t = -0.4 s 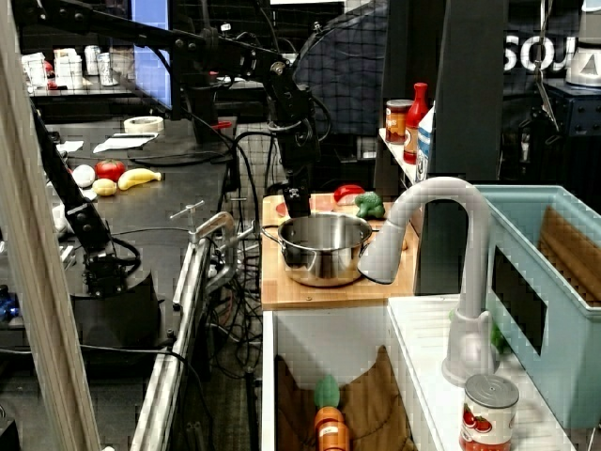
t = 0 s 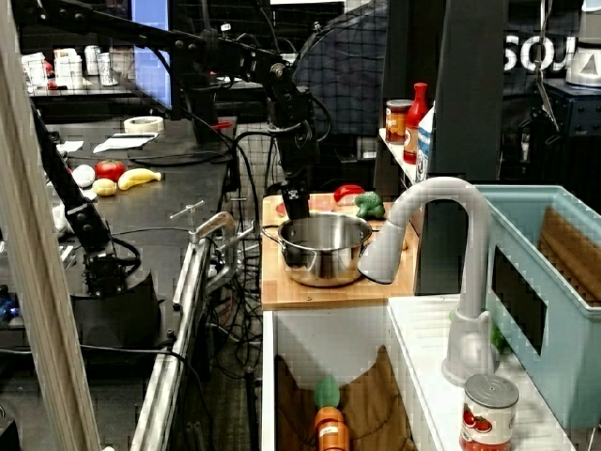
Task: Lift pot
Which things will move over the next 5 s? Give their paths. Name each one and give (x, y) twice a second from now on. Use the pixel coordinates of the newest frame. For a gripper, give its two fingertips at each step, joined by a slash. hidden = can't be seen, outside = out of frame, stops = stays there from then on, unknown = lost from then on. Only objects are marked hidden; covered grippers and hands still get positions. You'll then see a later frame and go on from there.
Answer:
stainless steel pot: (325, 249) (325, 249) (325, 249) (325, 249) (325, 249) (319, 246) (320, 229) (324, 201) (332, 144) (331, 112) (330, 109)
black robot gripper: (300, 220)/(302, 204) (316, 234)/(318, 215) (333, 247)/(333, 227) (336, 255)/(336, 233) (320, 268)/(322, 245) (301, 265)/(305, 253) (310, 240)/(313, 232) (324, 201)/(325, 196) (330, 135)/(331, 130) (325, 99)/(327, 95) (324, 96)/(326, 92)

